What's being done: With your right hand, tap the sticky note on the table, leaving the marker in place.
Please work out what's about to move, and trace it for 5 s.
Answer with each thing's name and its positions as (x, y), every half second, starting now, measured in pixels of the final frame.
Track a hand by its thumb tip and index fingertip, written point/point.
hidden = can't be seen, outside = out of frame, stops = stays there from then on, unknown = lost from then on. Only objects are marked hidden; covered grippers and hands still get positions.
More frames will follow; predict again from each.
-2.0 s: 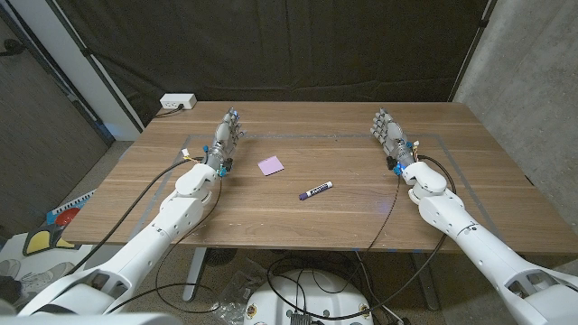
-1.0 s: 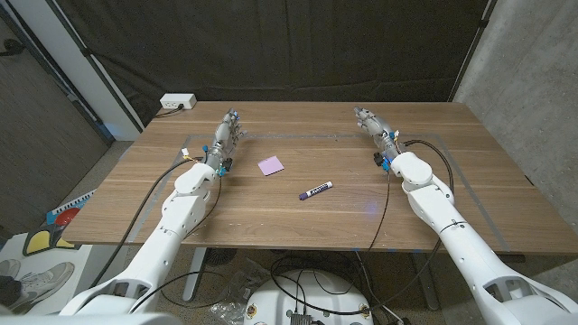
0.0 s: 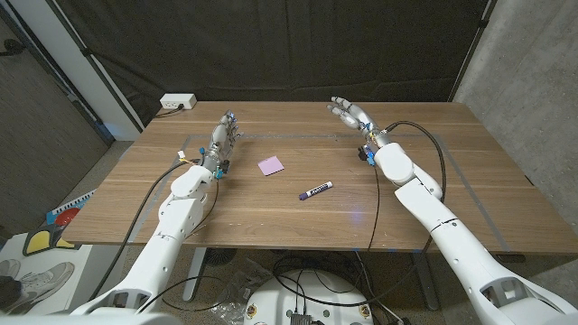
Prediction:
left robot hand: (224, 117)/(229, 111) (223, 117)/(228, 111) (222, 117)/(227, 111) (221, 118)/(225, 112) (218, 118)/(222, 112) (216, 119)/(219, 112) (215, 119)/(218, 113) (214, 119)/(218, 113) (213, 121)/(217, 115) (210, 123)/(212, 117) (205, 123)/(209, 115)
right robot hand: (328, 107)/(332, 98) (309, 110)/(314, 96) (297, 112)/(299, 97) (284, 116)/(283, 101) (274, 124)/(271, 110) (267, 134)/(265, 120) (262, 142)/(261, 130) (259, 151)/(258, 138) (257, 159)/(258, 148) (258, 165)/(259, 155) (262, 167)/(264, 159)

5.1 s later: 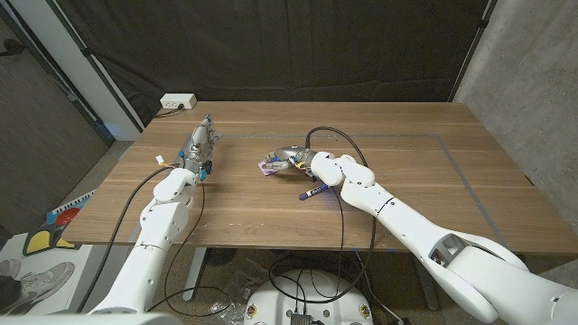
left robot hand: (204, 123)/(209, 115) (203, 123)/(208, 116) (202, 122)/(206, 116) (200, 121)/(205, 115) (199, 120)/(203, 114) (199, 119)/(202, 113) (201, 118)/(205, 111) (203, 117)/(206, 111) (204, 115)/(207, 109) (205, 113)/(208, 107) (206, 110)/(209, 105)
right robot hand: (263, 167)/(266, 160) (266, 165)/(269, 159) (264, 164)/(269, 158) (259, 166)/(264, 160) (251, 169)/(256, 162) (245, 169)/(251, 162) (252, 165)/(258, 160) (257, 160)/(264, 157) (259, 153)/(264, 149) (260, 144)/(262, 138) (261, 135)/(260, 127)

